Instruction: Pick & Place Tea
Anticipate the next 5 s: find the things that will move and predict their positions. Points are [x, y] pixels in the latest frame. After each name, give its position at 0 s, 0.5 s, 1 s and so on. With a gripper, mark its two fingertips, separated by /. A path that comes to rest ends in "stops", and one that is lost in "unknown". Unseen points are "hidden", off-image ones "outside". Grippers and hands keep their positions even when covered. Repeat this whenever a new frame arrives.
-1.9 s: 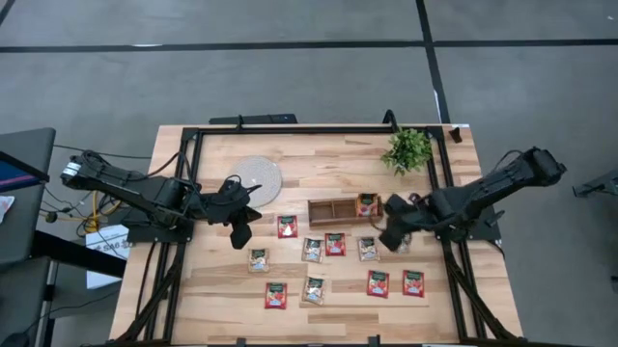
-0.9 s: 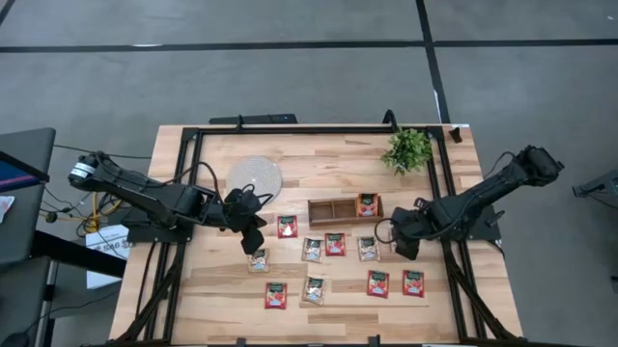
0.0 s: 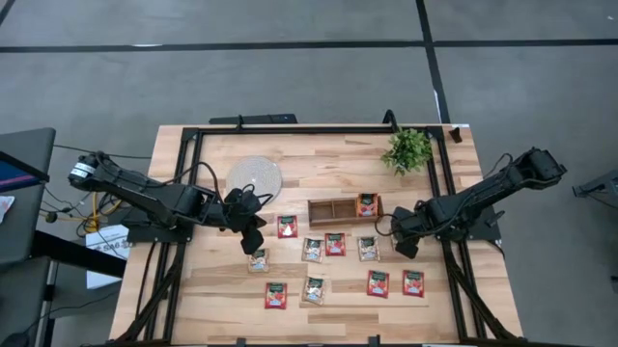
beige tea bag: [399, 241] hidden hidden [367, 212] [352, 199] [349, 204] hidden hidden hidden hidden [345, 206]
robot's left gripper: [267, 223]/[267, 223] [268, 223]/[268, 223] [277, 222]/[277, 222] [304, 204]/[304, 205] [327, 194]/[329, 200] [319, 192]/[322, 199] [283, 179]/[288, 186] [279, 184]/[284, 191] [280, 187]/[284, 194] stops
robot's right gripper: [405, 236]/[407, 233] [408, 235]/[408, 235] [401, 232]/[401, 232] [372, 209]/[372, 209] [362, 195]/[362, 195] [355, 197]/[355, 197] [351, 201]/[351, 201] [350, 200]/[350, 200] [350, 201]/[351, 199] [352, 195]/[355, 190] [373, 243]/[373, 238]

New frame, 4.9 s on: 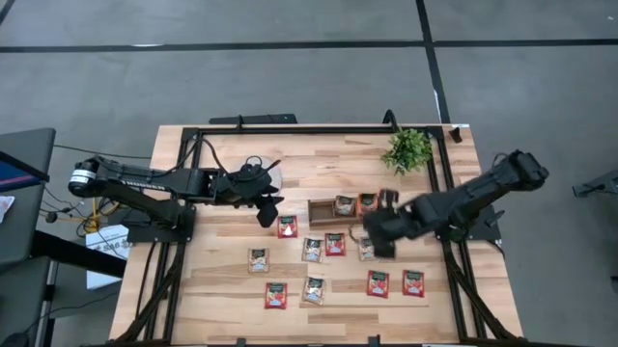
beige tea bag: [368, 249] [368, 249] hidden hidden hidden hidden [368, 240] [356, 225] [344, 209] stops
robot's right gripper: [369, 225]/[370, 219] [374, 246]/[375, 240] [370, 244]/[372, 234] [369, 242]/[372, 231] [369, 243]/[372, 236] [372, 242]/[372, 241] [372, 240]/[372, 240] [353, 201]/[353, 201] [346, 197]/[346, 197] stops

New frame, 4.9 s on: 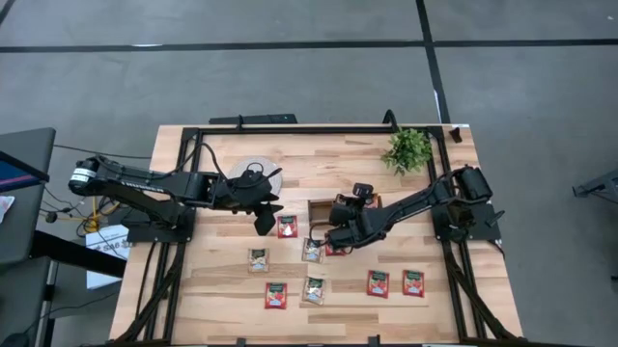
robot's left gripper: [280, 199]/[284, 207] [280, 199]/[284, 207] [280, 199]/[284, 207] [281, 198]/[285, 206] [283, 198]/[286, 206] [284, 197]/[287, 205] [284, 201]/[287, 209] [280, 213]/[283, 222] [259, 220]/[262, 229] [250, 222]/[252, 232] [250, 227]/[251, 237]
robot's right gripper: [347, 198]/[347, 198] [347, 197]/[347, 197] [348, 197]/[348, 197] [348, 197]/[348, 197] [348, 198]/[348, 196] [349, 201]/[352, 192] [349, 183]/[352, 171] [353, 230]/[353, 217] [323, 272]/[322, 260] [315, 287]/[316, 279] [320, 284]/[321, 276]

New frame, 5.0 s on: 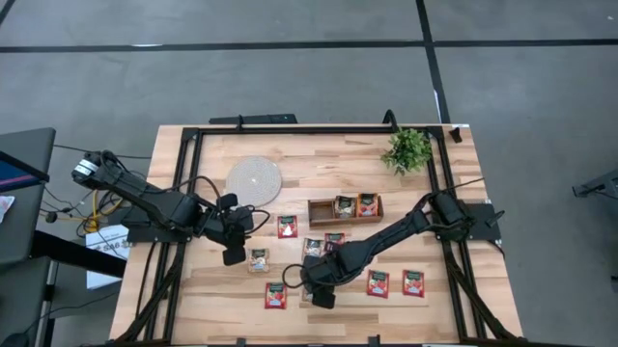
robot's left gripper: [250, 227]/[251, 237] [253, 228]/[254, 238] [254, 228]/[255, 238] [254, 228]/[255, 238] [254, 228]/[255, 238] [254, 228]/[255, 238] [255, 229]/[256, 239] [256, 232]/[257, 242] [262, 230]/[263, 239] stops
robot's right gripper: [320, 284]/[321, 276] [320, 284]/[322, 276] [325, 283]/[326, 275] [333, 280]/[333, 279] [334, 282]/[334, 282] [337, 254]/[337, 254] [334, 215]/[334, 215] [358, 204]/[358, 204] [355, 199]/[355, 199] stops

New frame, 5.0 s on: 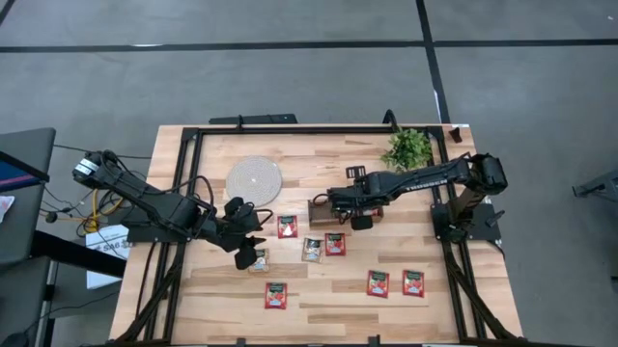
beige tea bag: [258, 260] [258, 260] [258, 260] [258, 260] [258, 260] [258, 260] [258, 260] [258, 260] [258, 259] [263, 244] [287, 232]
robot's left gripper: [264, 230]/[266, 240] [264, 230]/[266, 240] [264, 230]/[266, 240] [279, 225]/[280, 235] [248, 233]/[251, 242] [253, 242]/[255, 253] [255, 240]/[257, 257] [257, 241]/[258, 252] [258, 245]/[258, 249] [259, 239]/[259, 239] [288, 224]/[288, 224]
robot's right gripper: [351, 196]/[351, 196] [351, 196]/[351, 196] [352, 199]/[352, 193] [364, 208]/[364, 201] [375, 223]/[376, 216] [371, 227]/[372, 220] [370, 229]/[371, 222] [370, 230]/[371, 222] [369, 230]/[370, 223] [364, 232]/[365, 225] [331, 228]/[332, 220]

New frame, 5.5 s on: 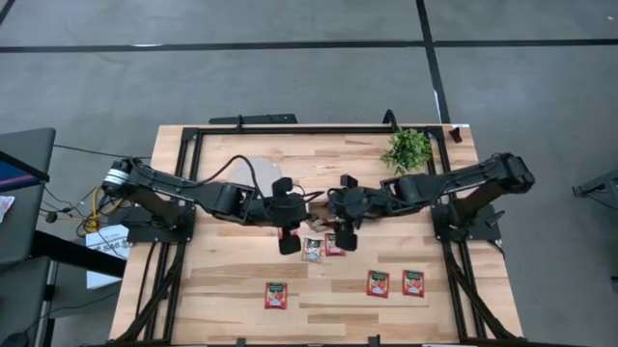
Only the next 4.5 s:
beige tea bag: [315, 222] [316, 223] [317, 224] [319, 225] [316, 225] [319, 220] [332, 207] [338, 204] [343, 201] [347, 200]
robot's left gripper: [311, 216]/[311, 216] [311, 219]/[311, 219] [311, 219]/[311, 219] [312, 219]/[312, 219] [314, 219]/[314, 219] [313, 215]/[314, 220] [296, 202]/[299, 213] [270, 208]/[275, 217] stops
robot's right gripper: [321, 224]/[322, 208] [315, 220]/[316, 205] [316, 217]/[316, 209] [318, 215]/[318, 213] [320, 214]/[320, 214] [320, 214]/[320, 214] [336, 201]/[336, 201] [345, 196]/[345, 196] [350, 194]/[350, 194] [351, 195]/[351, 195]

